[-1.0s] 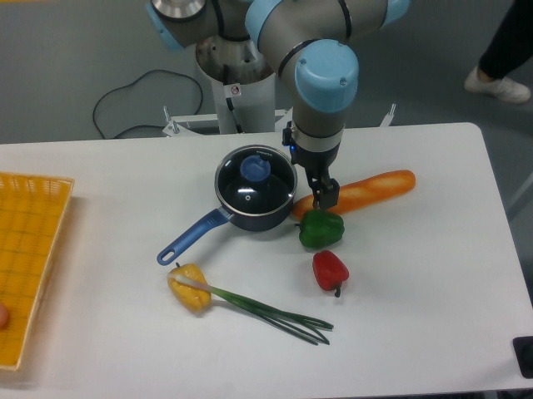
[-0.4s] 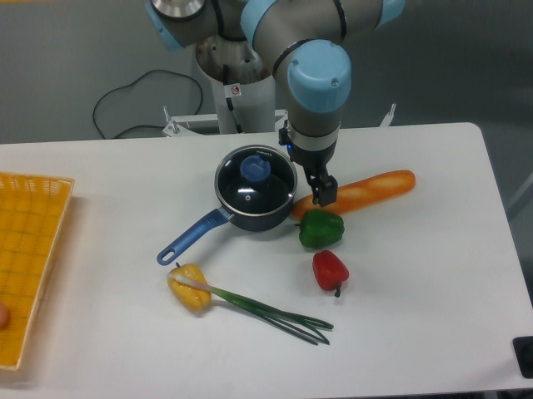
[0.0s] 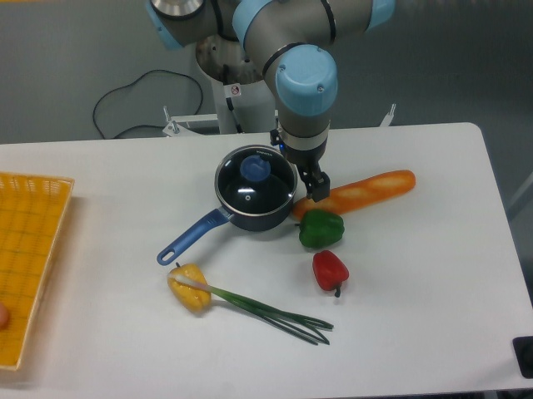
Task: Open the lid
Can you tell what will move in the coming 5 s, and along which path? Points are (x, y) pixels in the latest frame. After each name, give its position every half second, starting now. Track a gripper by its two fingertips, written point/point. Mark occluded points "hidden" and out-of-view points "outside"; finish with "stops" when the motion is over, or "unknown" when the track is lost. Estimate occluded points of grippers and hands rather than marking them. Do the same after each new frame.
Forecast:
gripper: (312, 195)/(291, 156) (289, 194)/(261, 160) (268, 191)/(240, 159) (265, 177)/(235, 148) (271, 181)/(239, 153) (271, 180)/(240, 153) (268, 180)/(239, 153) (269, 182)/(239, 155) (268, 182)/(240, 158) (263, 181)/(247, 167) (264, 183)/(248, 170)

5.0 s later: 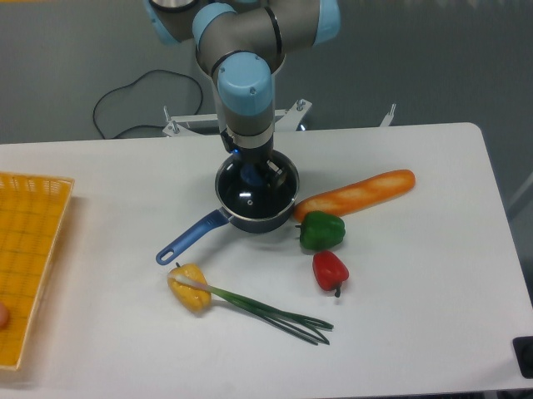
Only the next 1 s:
glass lid with blue knob: (257, 185) (259, 191) (257, 204)
gripper: (264, 183)/(248, 170) (266, 189)/(250, 175) (265, 205)/(248, 190)

